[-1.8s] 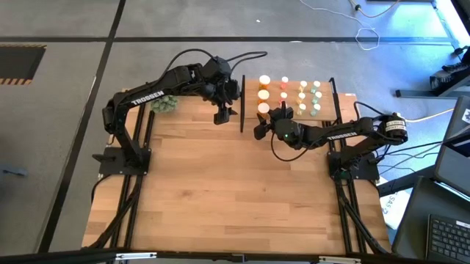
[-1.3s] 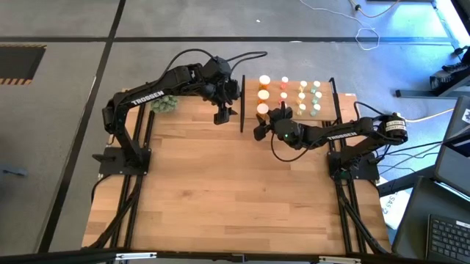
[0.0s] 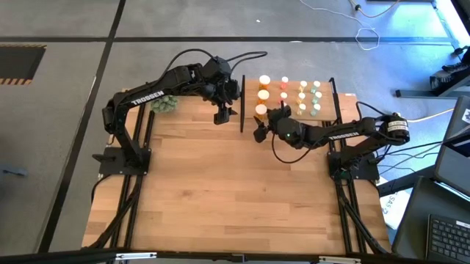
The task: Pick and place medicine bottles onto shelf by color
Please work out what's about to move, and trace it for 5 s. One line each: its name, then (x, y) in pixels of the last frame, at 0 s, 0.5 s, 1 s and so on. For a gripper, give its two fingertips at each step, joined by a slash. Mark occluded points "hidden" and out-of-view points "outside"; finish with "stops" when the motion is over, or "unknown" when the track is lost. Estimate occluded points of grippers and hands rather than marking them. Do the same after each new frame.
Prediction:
robot's left gripper: (237, 100)/(237, 113) (237, 100)/(237, 113) (237, 100)/(237, 113) (237, 100)/(237, 113) (239, 99)/(239, 113) (240, 94)/(241, 107) (232, 100)/(232, 102) (198, 90)/(198, 90) (157, 97)/(157, 97) (132, 108)/(132, 108) (123, 115)/(123, 115)
robot's right gripper: (255, 116)/(264, 109) (257, 113)/(266, 106) (257, 109)/(267, 102) (266, 101)/(277, 93) (263, 115)/(270, 105) (271, 111)/(273, 109) (289, 106)/(289, 106) (311, 116)/(311, 116) (333, 120)/(333, 120) (324, 127)/(324, 127) (318, 131)/(318, 131)

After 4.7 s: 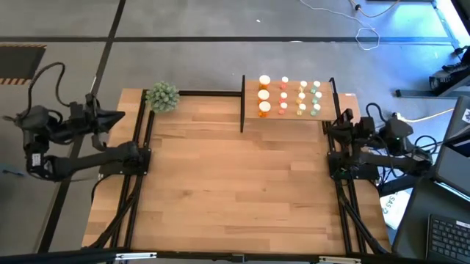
robot's left gripper: (127, 112)/(127, 112) (127, 117)/(127, 117) (145, 117)/(145, 117) (162, 118)/(162, 118) (177, 124)/(177, 124) (186, 136)/(186, 136) (187, 140)/(187, 140) stops
robot's right gripper: (324, 129)/(324, 129) (316, 131)/(316, 131) (310, 131)/(310, 131) (298, 139)/(298, 139) stops

